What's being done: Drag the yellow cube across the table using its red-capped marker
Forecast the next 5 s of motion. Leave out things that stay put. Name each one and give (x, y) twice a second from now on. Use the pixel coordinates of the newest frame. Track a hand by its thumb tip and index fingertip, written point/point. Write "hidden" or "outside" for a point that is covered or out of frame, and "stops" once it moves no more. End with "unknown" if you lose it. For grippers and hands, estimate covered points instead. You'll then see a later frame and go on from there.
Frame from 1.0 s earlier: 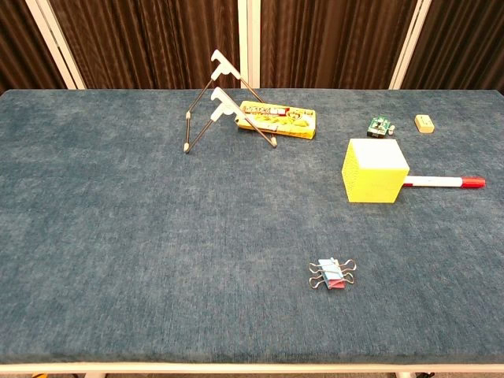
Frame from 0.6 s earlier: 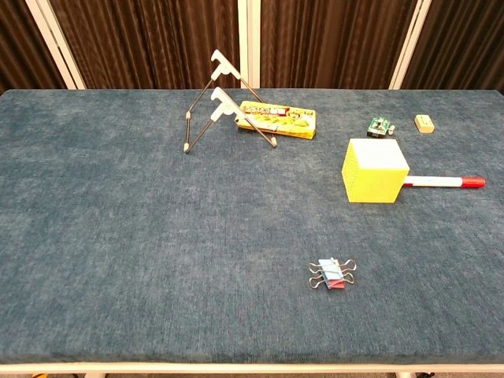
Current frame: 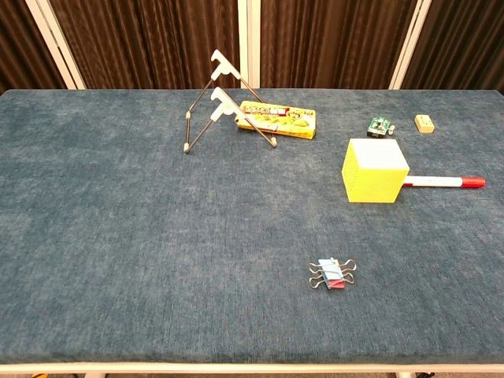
yellow cube: (375, 170) (375, 170) (375, 170) (375, 170) (375, 170) (375, 170) (375, 170) (341, 171) (280, 186) (276, 195) (247, 204)
white marker with red cap: (443, 182) (443, 182) (443, 182) (442, 182) (441, 183) (446, 181) (456, 170) (411, 162) (341, 164) (348, 176) (326, 184)
five-fingered robot hand: outside (479, 186)/(455, 153) (455, 189)/(440, 162) (447, 192)/(437, 174) (443, 191)/(438, 179) (446, 188)/(443, 176) (460, 177)/(456, 165) (415, 170)/(410, 158) (343, 171)/(337, 160) (350, 183)/(343, 171) (328, 192)/(321, 180)

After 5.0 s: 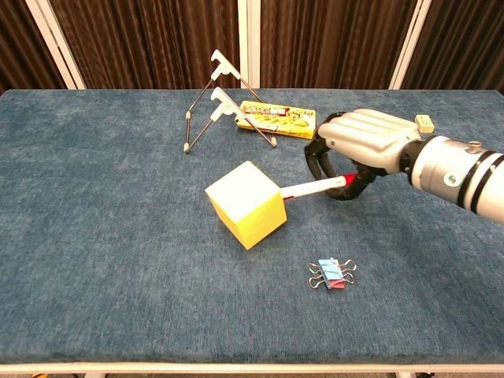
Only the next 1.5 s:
yellow cube: (247, 204) (187, 218) (139, 229) (135, 232)
white marker with red cap: (326, 184) (268, 196) (236, 199) (255, 193)
five-fingered robot hand: (328, 192)/(321, 180) (273, 203)/(264, 190) (246, 206)/(236, 193) (265, 200)/(256, 187)

